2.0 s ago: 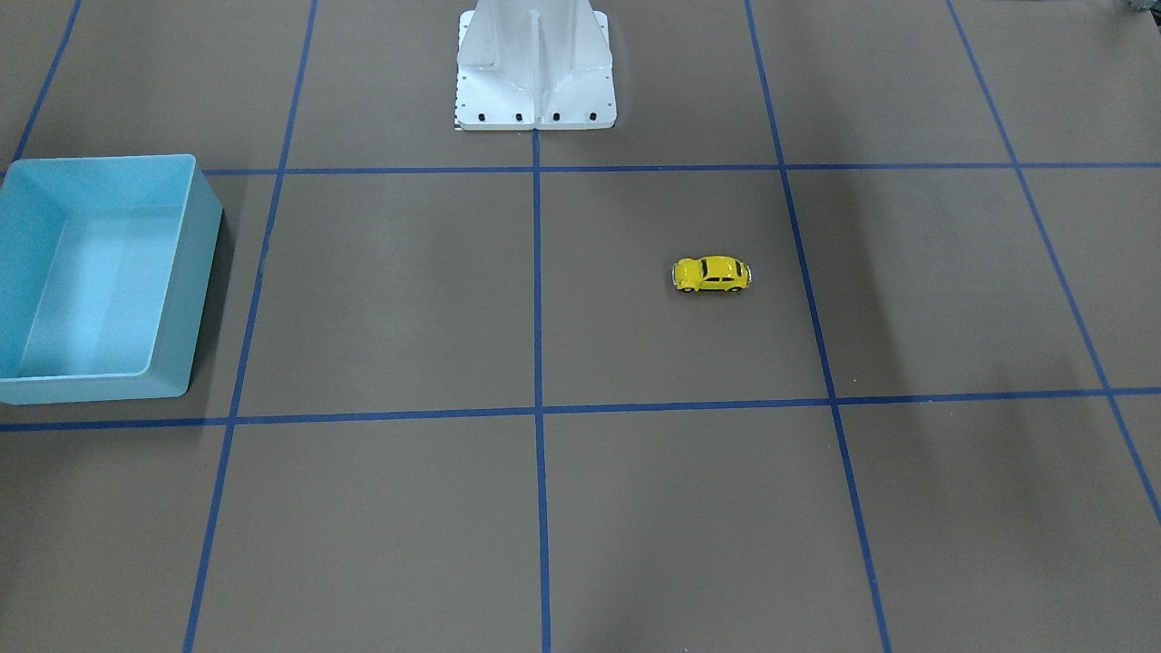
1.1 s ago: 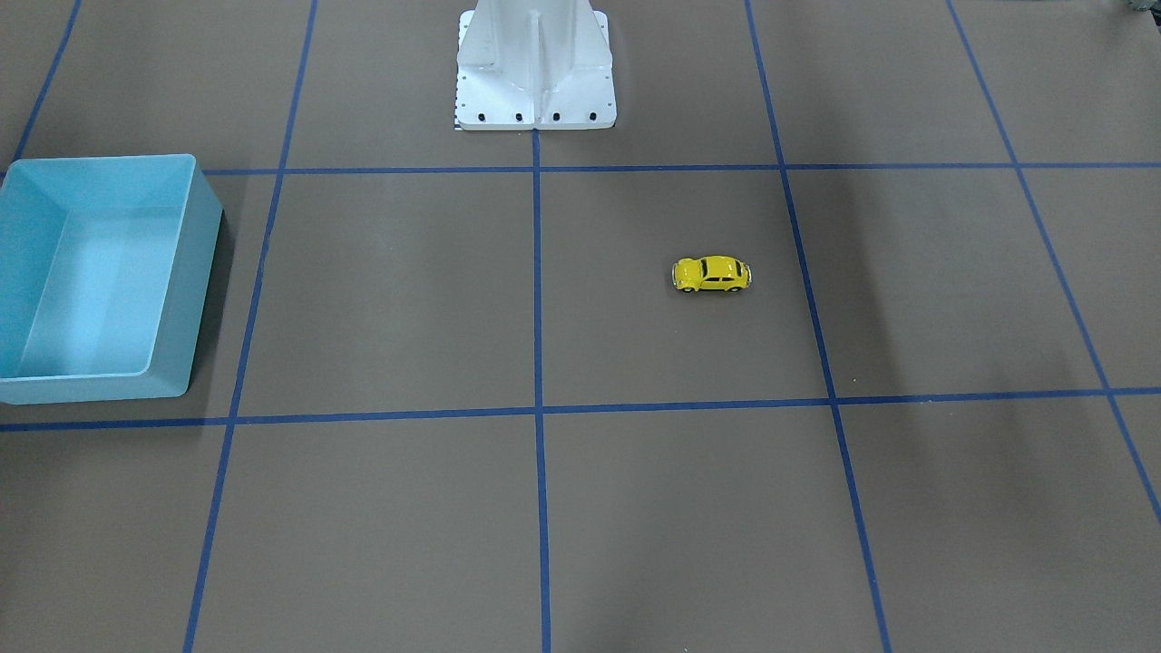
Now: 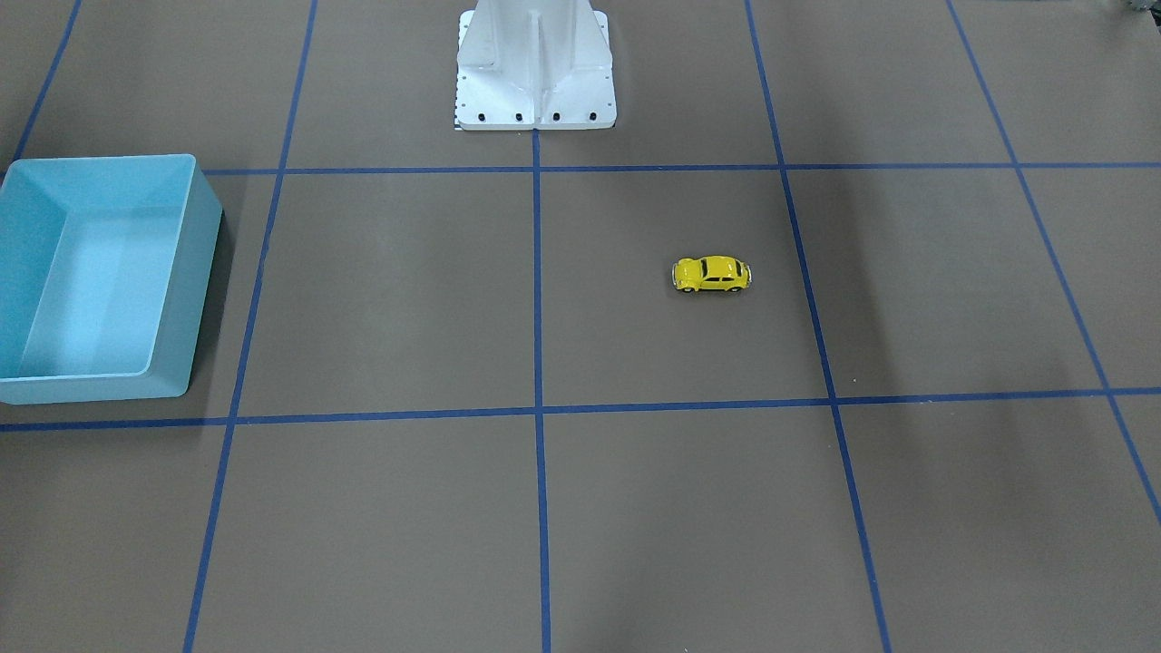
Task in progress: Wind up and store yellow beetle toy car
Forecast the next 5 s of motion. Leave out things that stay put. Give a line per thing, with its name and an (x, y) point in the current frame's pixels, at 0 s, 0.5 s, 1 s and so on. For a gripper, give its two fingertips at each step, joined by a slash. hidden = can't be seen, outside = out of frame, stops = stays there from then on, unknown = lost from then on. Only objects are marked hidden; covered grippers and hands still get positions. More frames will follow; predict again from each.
robot's left gripper: outside outside outside (1129, 207)/(1053, 193) (947, 206)/(870, 171) (831, 206)/(769, 160) (770, 212)/(722, 163) (729, 232)/(697, 181) (689, 250)/(672, 198) (687, 265)/(674, 214) (689, 273)/(678, 221)

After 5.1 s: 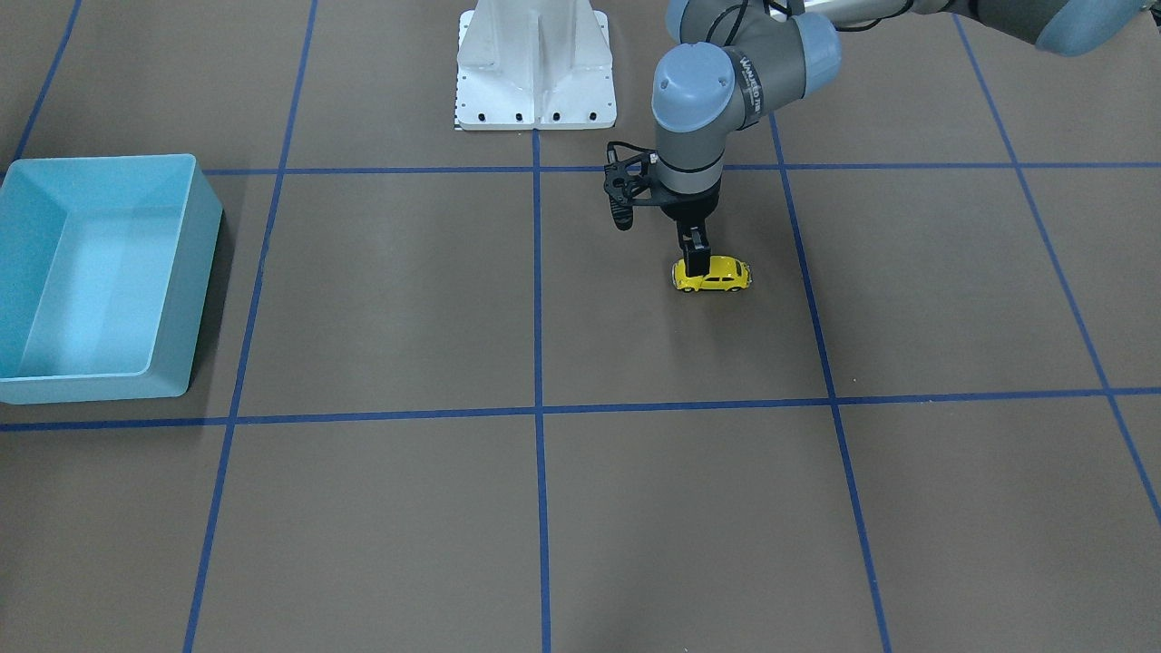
yellow beetle toy car: (711, 274) (711, 274) (711, 274) (711, 274) (712, 276) (713, 278) (714, 279) (718, 281) (721, 283) (725, 284) (740, 283)
robot's left gripper: (692, 276)/(680, 225) (705, 290)/(692, 240) (707, 298)/(694, 248) (705, 302)/(693, 255) (703, 296)/(695, 264) (702, 294)/(697, 266) (705, 297)/(699, 269) (700, 299)/(693, 272) (705, 301)/(696, 275) (714, 302)/(705, 276) (732, 301)/(723, 274)

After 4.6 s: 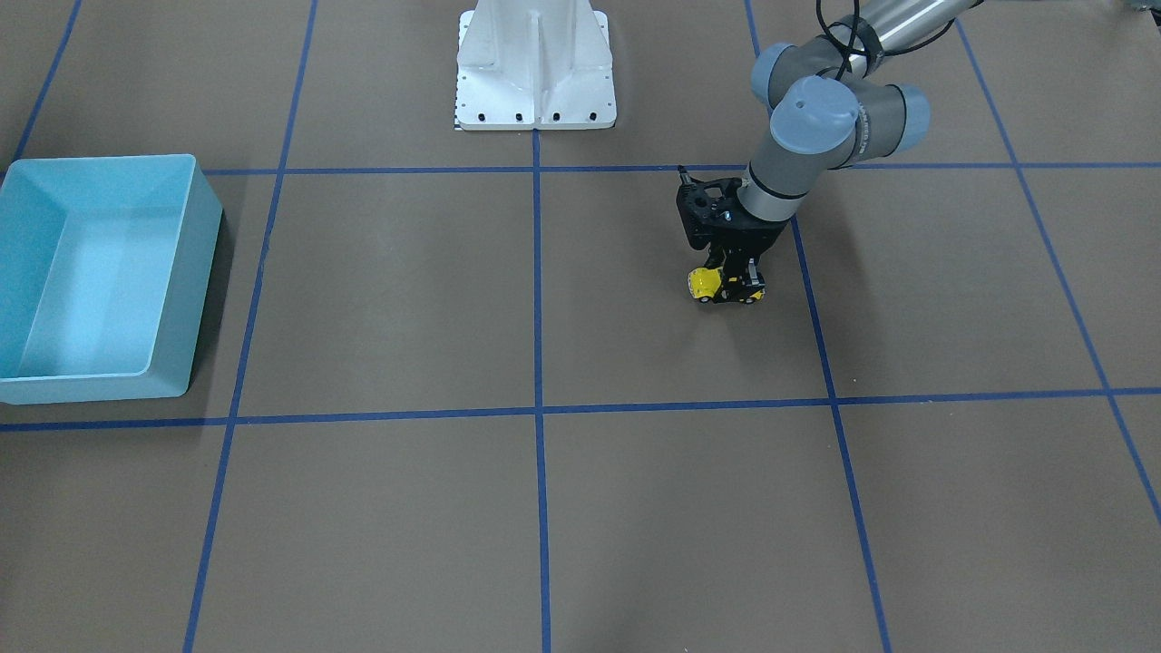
yellow beetle toy car: (726, 285) (743, 283) (760, 281) (771, 279) (783, 277) (788, 276) (757, 277) (726, 279) (610, 284) (398, 294) (253, 301)
robot's left gripper: (716, 302)/(707, 275) (736, 300)/(726, 274) (751, 299)/(742, 272) (762, 297)/(753, 271) (774, 296)/(764, 269) (782, 291)/(772, 265) (786, 288)/(777, 261) (794, 292)/(781, 256) (805, 297)/(786, 247) (816, 296)/(795, 245) (890, 304)/(859, 250)

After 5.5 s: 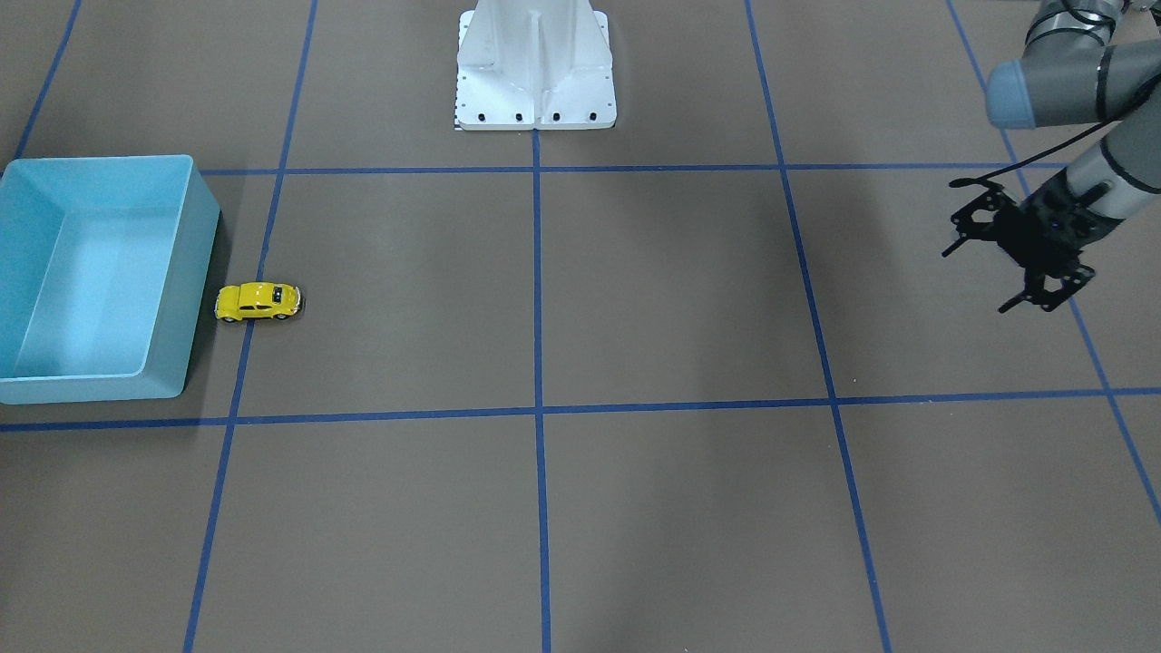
robot's left gripper: (1021, 308)/(966, 259) outside/(1111, 268) outside outside outside outside outside stops
robot's right gripper: outside outside outside (113, 332)/(45, 400) (193, 297)/(166, 368) (226, 288)/(210, 357) (256, 270)/(249, 333) (254, 270)/(250, 329) (258, 266)/(257, 324) stops

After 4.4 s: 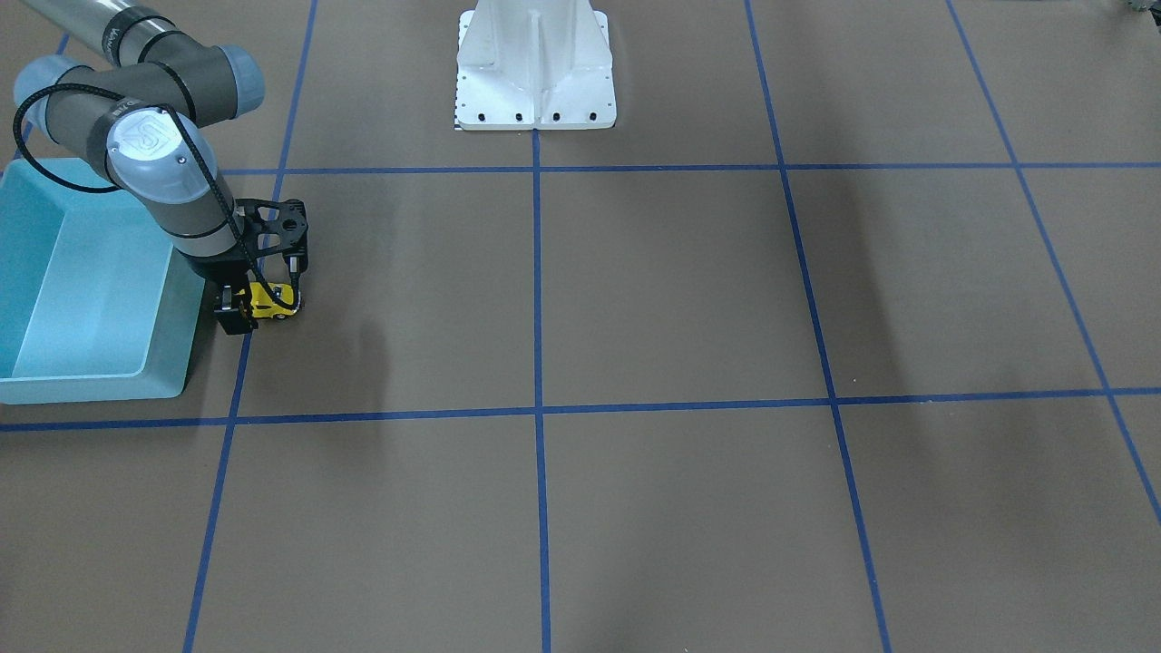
yellow beetle toy car: (258, 301) (258, 301) (258, 301) (256, 290) (204, 278) (138, 267) (76, 258) (76, 268) (87, 276) (97, 283) (102, 287)
robot's right gripper: (255, 264)/(254, 322) (258, 265)/(257, 320) (261, 275)/(261, 314) (267, 275)/(266, 303) (201, 228)/(196, 258) (106, 207)/(101, 237) (84, 234)/(78, 262) (85, 243)/(79, 271) (88, 233)/(79, 276) (52, 210)/(29, 269) outside

